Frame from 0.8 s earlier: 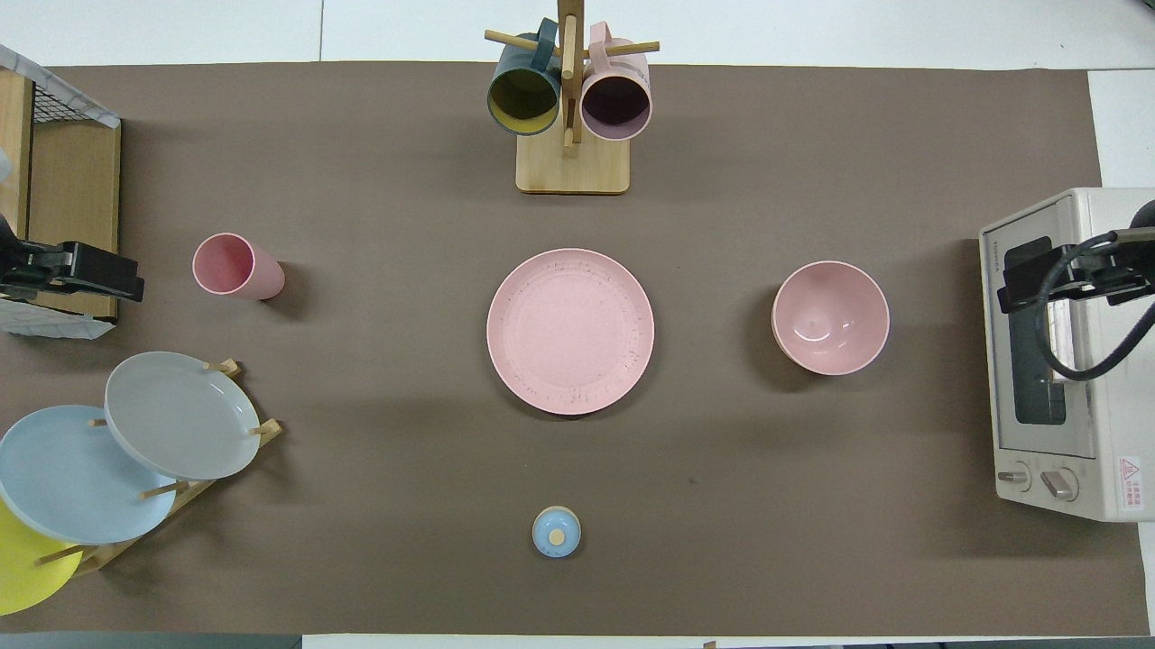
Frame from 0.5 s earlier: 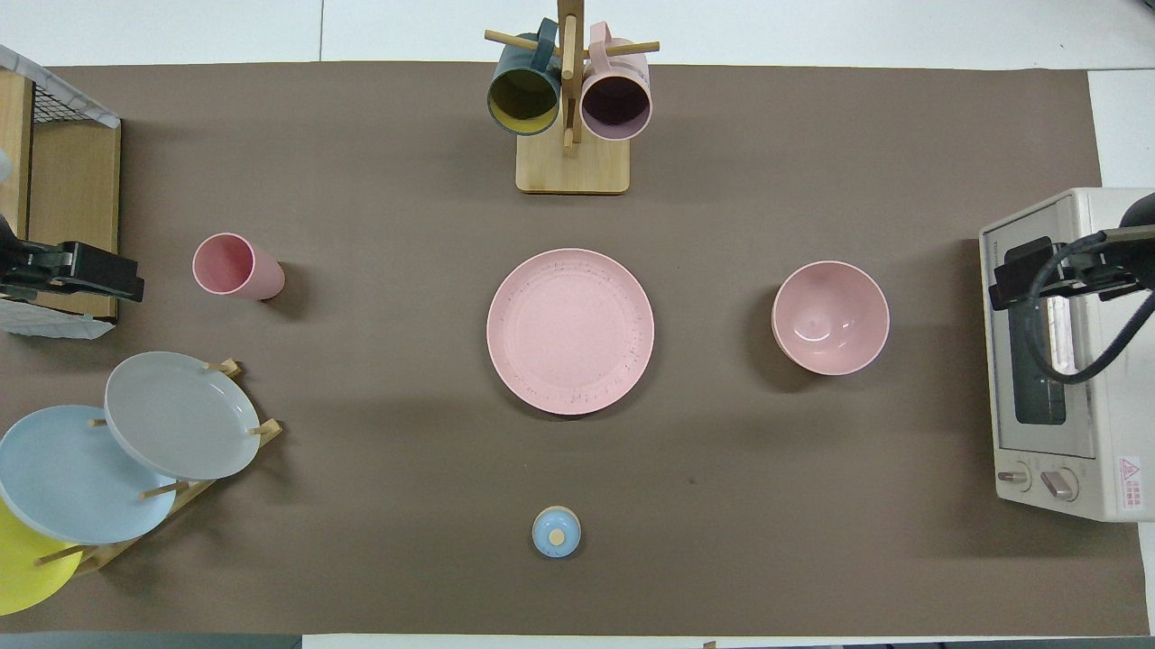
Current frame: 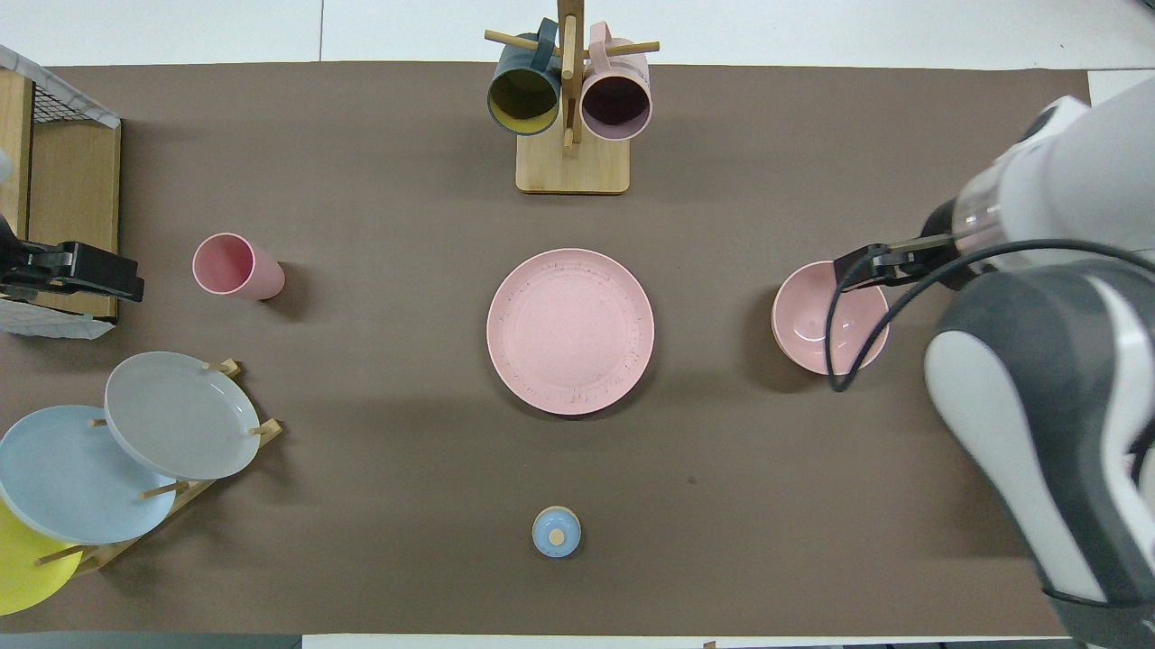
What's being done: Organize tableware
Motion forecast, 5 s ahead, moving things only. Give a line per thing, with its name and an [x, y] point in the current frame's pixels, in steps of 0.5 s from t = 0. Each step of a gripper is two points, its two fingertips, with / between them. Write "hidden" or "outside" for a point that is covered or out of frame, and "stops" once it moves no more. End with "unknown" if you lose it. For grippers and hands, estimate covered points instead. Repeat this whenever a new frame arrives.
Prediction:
pink bowl: [830, 317] [830, 317] [830, 317] [794, 306] [667, 313] [594, 312] [579, 319] [571, 325] stops
pink cup: [238, 267] [238, 267] [238, 267] [238, 267] [238, 267] [238, 267] [238, 267] [238, 267] [238, 267] [239, 256] [400, 270]
robot's left gripper: [128, 287]/[27, 286] [128, 287]/[27, 286] [128, 287]/[27, 286] [132, 289]/[31, 287] [126, 294]/[25, 293] [182, 260]/[93, 264] [258, 245]/[187, 249] [285, 258]/[216, 266] [280, 276]/[245, 280] [259, 256]/[255, 256] [426, 231]/[422, 233]
robot's right gripper: [884, 279]/[805, 290] [815, 310]/[749, 319] [784, 326]/[748, 332] [762, 317]/[759, 318] [562, 329]/[559, 329] [523, 321]/[520, 321] [519, 327]/[516, 327] [535, 314]/[498, 311] [769, 225]/[690, 229] [973, 284]/[877, 296] [1028, 276]/[936, 289]

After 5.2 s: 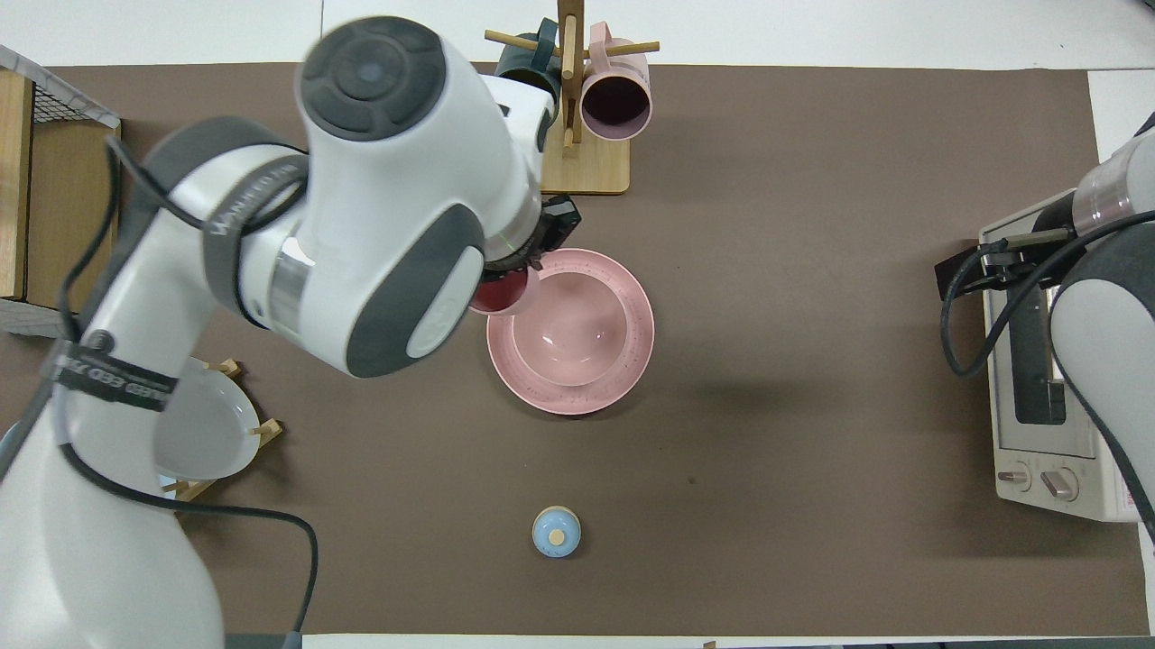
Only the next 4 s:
pink cup: [502, 283] hidden hidden [568, 324] stops
robot's left gripper: [529, 258]/[525, 260] [585, 304]/[582, 306] [594, 314]/[591, 316] [592, 294]/[568, 308] [429, 218]/[350, 265] [176, 263]/[74, 284] [187, 275]/[90, 289] [135, 317]/[27, 332] [141, 320]/[33, 333]
robot's right gripper: [1038, 277]/[945, 288] [1042, 290]/[949, 301] [1048, 291]/[954, 302] [1068, 293]/[972, 302] [1091, 291]/[991, 300] [1109, 287]/[1009, 293] stops

